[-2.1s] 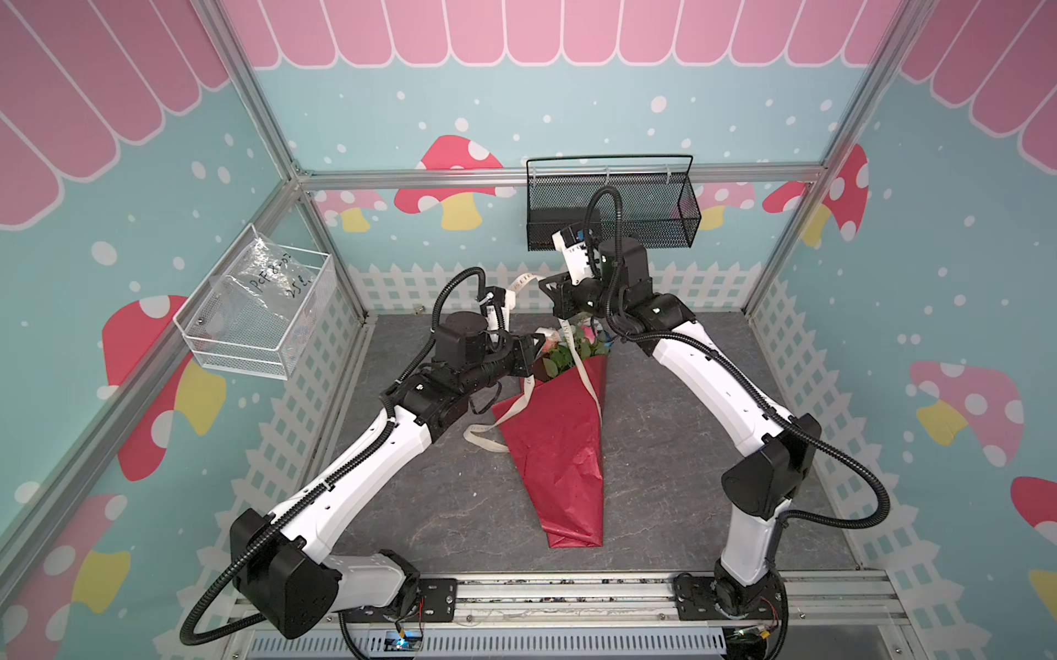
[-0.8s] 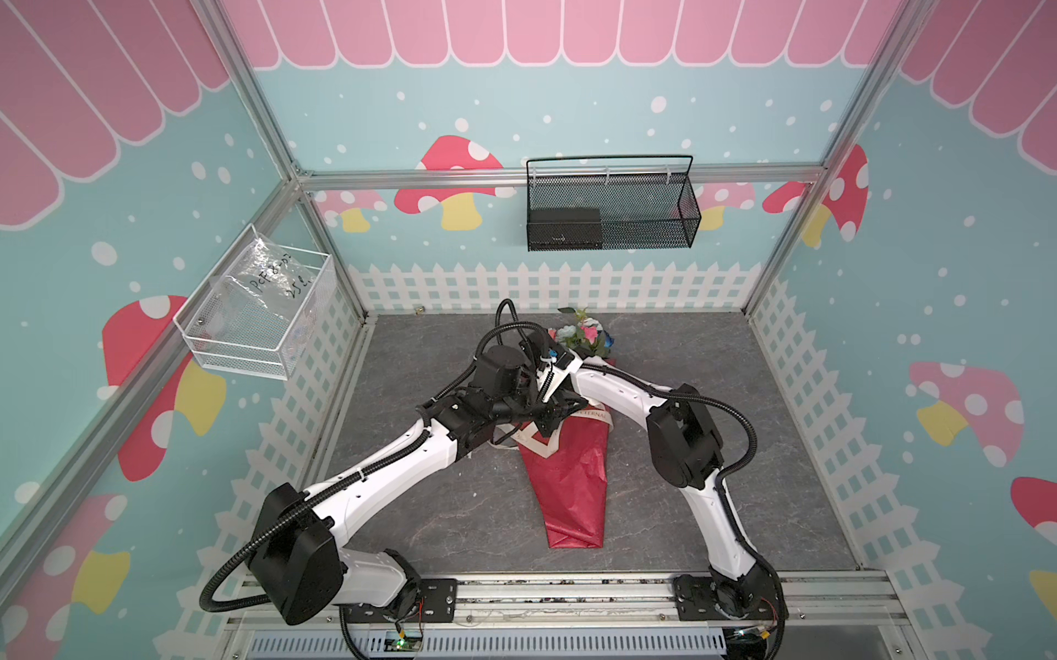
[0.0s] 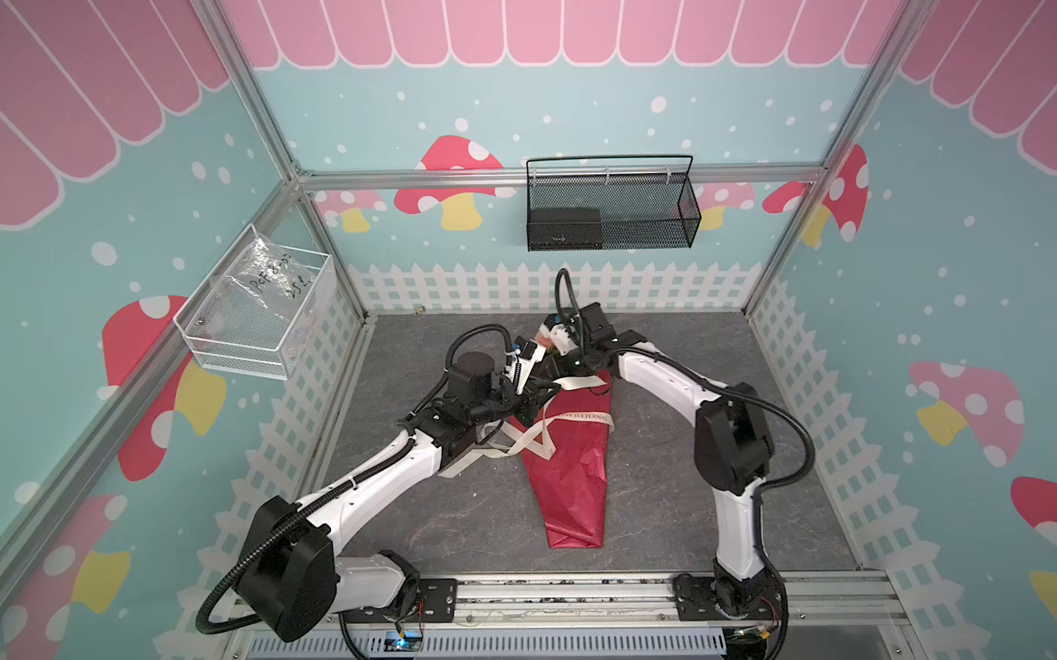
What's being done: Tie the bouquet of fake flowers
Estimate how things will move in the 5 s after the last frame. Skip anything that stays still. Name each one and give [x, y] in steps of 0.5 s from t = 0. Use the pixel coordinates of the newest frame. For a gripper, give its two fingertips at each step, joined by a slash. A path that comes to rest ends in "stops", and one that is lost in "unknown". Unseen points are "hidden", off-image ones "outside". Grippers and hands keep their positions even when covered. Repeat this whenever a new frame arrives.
cream ribbon: [532, 429] [528, 429] [528, 427] [529, 427] [530, 427] [550, 432] [552, 432] [553, 432] [558, 431] stops
left gripper: [560, 386]/[558, 391] [530, 360]/[530, 365] [532, 355]/[532, 360] [528, 358]/[528, 363] [528, 358]/[528, 363] [539, 407]/[541, 412] [540, 411]/[542, 416] [540, 411]/[542, 416] [540, 408]/[542, 413] [539, 403]/[540, 408] [532, 397]/[533, 402]
right gripper: [547, 370]/[555, 380] [575, 388]/[586, 406] [489, 452]/[500, 465] [483, 458]/[492, 472] [476, 460]/[483, 470] [550, 414]/[556, 421] [558, 422]/[565, 427] [561, 422]/[565, 426] [565, 404]/[568, 407] [582, 398]/[585, 403] [607, 407]/[609, 412]

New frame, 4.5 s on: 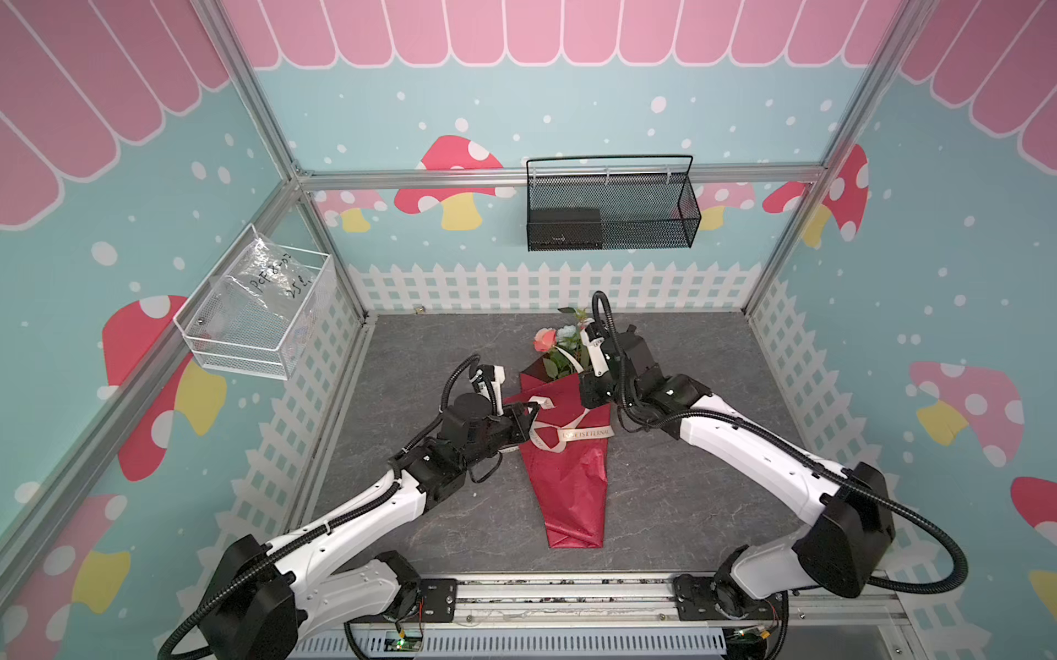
left gripper: [538, 403]/[540, 408] [531, 397]/[533, 402] [518, 393]/[520, 398] [481, 393]/[483, 398] [465, 394]/[468, 399] [448, 419]/[452, 424] [436, 418]/[439, 423] [429, 428]/[432, 433] [419, 439]/[422, 444] [412, 441]/[415, 446] [408, 446]/[411, 450]
right gripper: [583, 398]/[586, 403] [609, 408]/[611, 413] [634, 416]/[635, 421] [657, 416]/[658, 421] [666, 417]/[668, 422] [674, 427]/[676, 432] [679, 424]/[681, 429] [686, 425]/[687, 430] [690, 422]/[692, 427] [694, 422]/[695, 427] [702, 419]/[704, 424]

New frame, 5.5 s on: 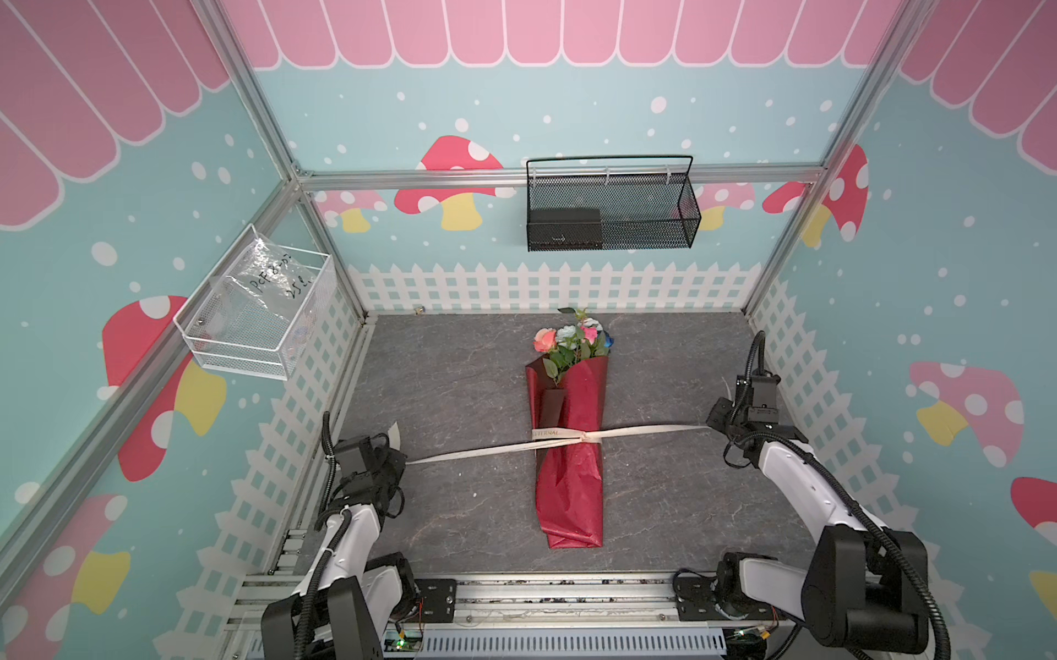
red-wrapped flower bouquet: [568, 427] [568, 427] [566, 429] [565, 431] [561, 432] [561, 434] [563, 437] [571, 450] [575, 457] stops
cream ribbon: [561, 437] [561, 437] [558, 437] [555, 437] [551, 439] [548, 442] [550, 446] [555, 457] [559, 463] [566, 466] [567, 463]
left gripper: [396, 449]/[400, 454] [388, 449]/[391, 454] [373, 452]/[377, 457] [358, 459]/[362, 464] [351, 466]/[354, 470] [340, 469]/[344, 474] [335, 474]/[339, 479] [325, 485]/[329, 490] [330, 478]/[334, 483] [380, 438]/[385, 445] [424, 414]/[433, 425]
right gripper: [707, 419]/[709, 424] [712, 419]/[713, 424] [709, 411]/[710, 416] [713, 403]/[715, 408] [716, 406]/[717, 411] [725, 409]/[727, 414] [733, 409]/[735, 414] [751, 411]/[755, 416] [761, 418]/[765, 423] [737, 405]/[741, 410] [709, 378]/[713, 383]

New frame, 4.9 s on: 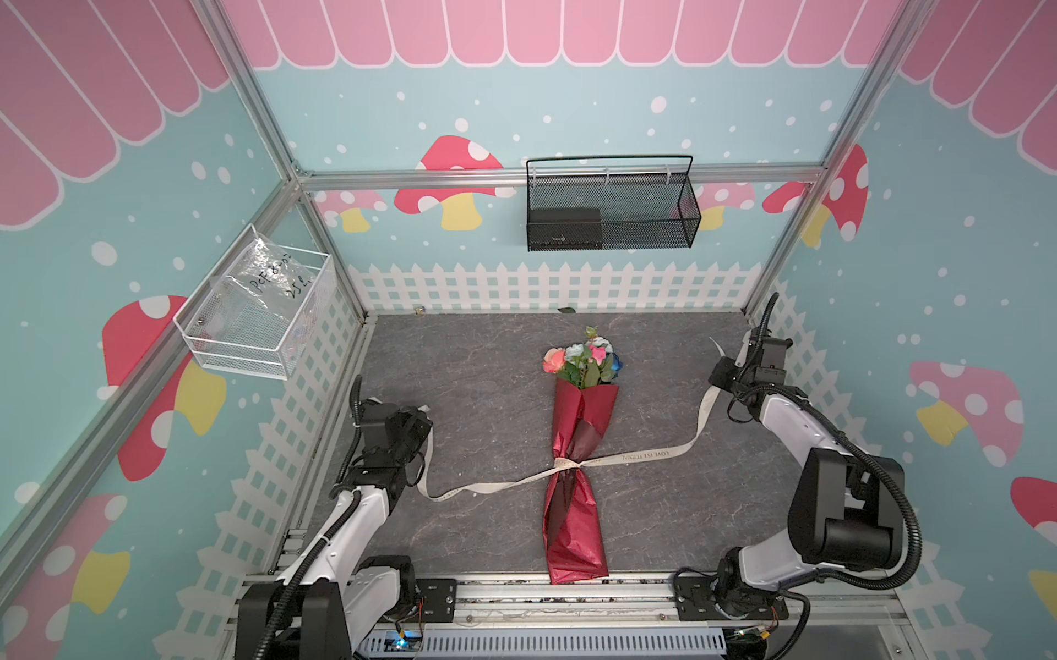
left gripper: [421, 411]/[429, 422] [438, 425]/[449, 434] [454, 439]/[469, 447] [472, 488]/[494, 469] [479, 500]/[509, 479] [494, 492]/[499, 487] [552, 447]/[555, 450] [551, 446]/[554, 450] [550, 444]/[553, 449] [549, 436]/[550, 449] [539, 424]/[534, 443]
right gripper: [710, 378]/[713, 383] [706, 377]/[709, 382] [701, 375]/[705, 380] [695, 381]/[699, 386] [692, 389]/[695, 394] [692, 389]/[695, 394] [563, 444]/[565, 449] stops

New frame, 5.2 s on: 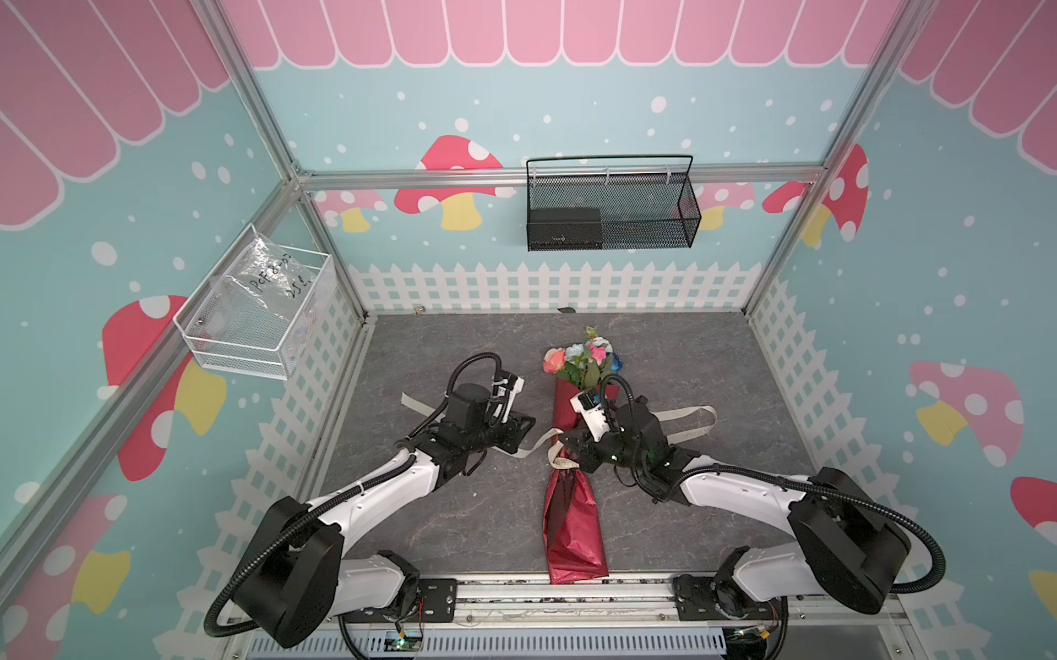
left gripper: [533, 419]/[525, 439] [535, 432]/[526, 450] [539, 450]/[530, 466] [539, 434]/[531, 448] [548, 432]/[542, 444] [547, 441]/[542, 449] [555, 437]/[552, 442] stops
right gripper: [560, 436]/[561, 441] [560, 436]/[561, 441] [560, 436]/[561, 441] [560, 436]/[561, 441] [560, 436]/[561, 441] [560, 436]/[561, 441] [560, 436]/[561, 441] [606, 416]/[609, 435] [671, 406]/[669, 429] [682, 409]/[677, 422] [680, 406]/[682, 411]

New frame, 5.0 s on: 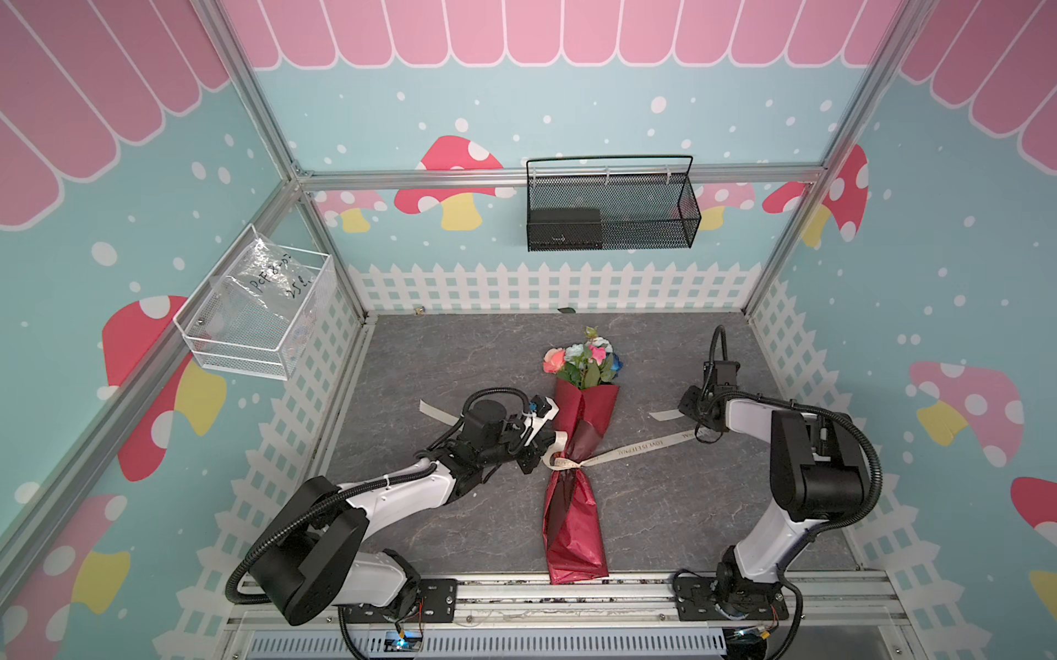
red-wrapped flower bouquet: [576, 459] [576, 459] [576, 459] [575, 459] [572, 459] [570, 459] [568, 459] [565, 458] [560, 458] stops
cream ribbon: [566, 452] [566, 450] [556, 434] [538, 430] [515, 433] [514, 430] [518, 425] [514, 426] [499, 435] [484, 444] [475, 446]
left gripper: [555, 434]/[553, 439] [558, 439]/[557, 444] [564, 446]/[563, 451] [568, 457]/[566, 462] [568, 471]/[566, 476] [567, 474]/[565, 479] [566, 474]/[564, 479] [564, 475]/[562, 480] [561, 480]/[559, 485] [558, 485]/[557, 490] [550, 463]/[548, 468]
right gripper: [680, 406]/[682, 411] [671, 383]/[674, 388] [573, 336]/[576, 341] [496, 342]/[499, 347] [451, 384]/[455, 389] [453, 378]/[456, 383] [465, 359]/[468, 364] [464, 357]/[470, 363] [443, 379]/[454, 387] [423, 401]/[439, 411] [511, 401]/[523, 420]

